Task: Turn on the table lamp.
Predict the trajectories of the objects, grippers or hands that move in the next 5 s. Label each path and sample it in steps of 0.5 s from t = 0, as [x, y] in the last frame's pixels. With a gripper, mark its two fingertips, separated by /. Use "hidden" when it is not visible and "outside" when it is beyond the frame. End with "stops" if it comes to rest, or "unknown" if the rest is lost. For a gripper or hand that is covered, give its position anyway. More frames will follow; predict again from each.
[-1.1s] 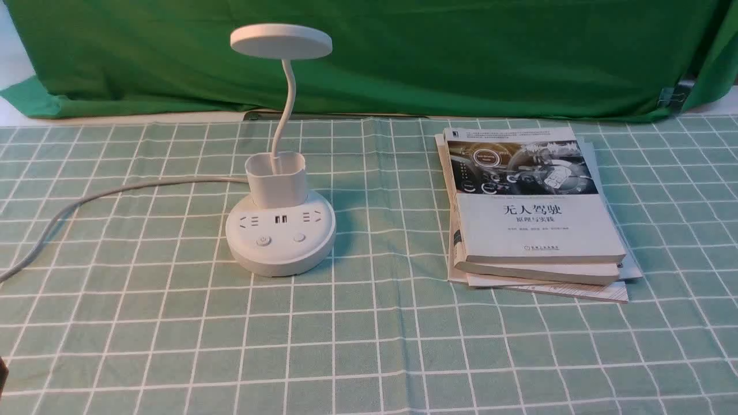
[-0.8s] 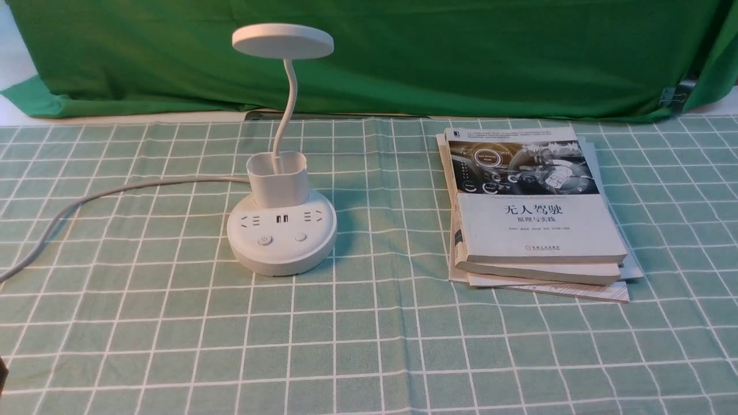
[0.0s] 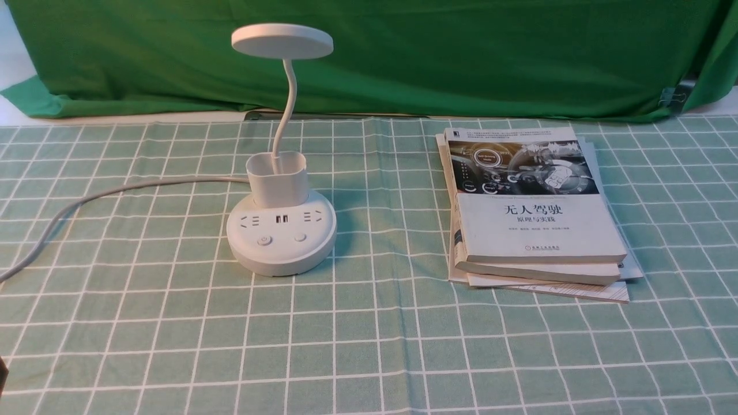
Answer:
robot's left gripper: outside outside outside outside [137, 251]/[138, 251] [278, 225]/[278, 225] [303, 226]/[304, 226] [304, 236]/[304, 236] [306, 248]/[306, 248] [302, 272]/[304, 272] [259, 259]/[261, 259]

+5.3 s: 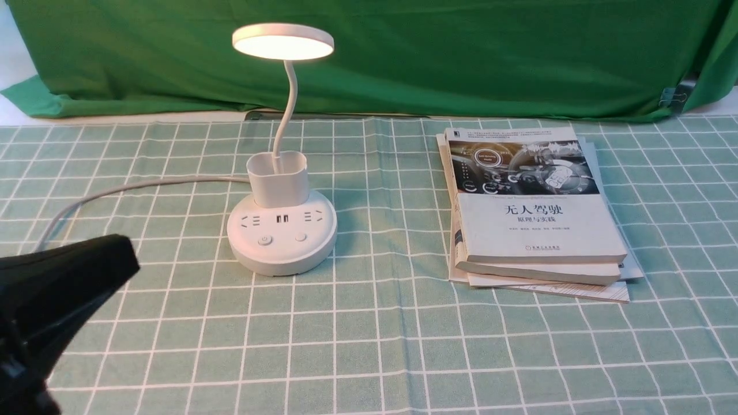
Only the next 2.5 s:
robot's left gripper: [132, 257]/[134, 258] outside outside outside/[2, 373] stops

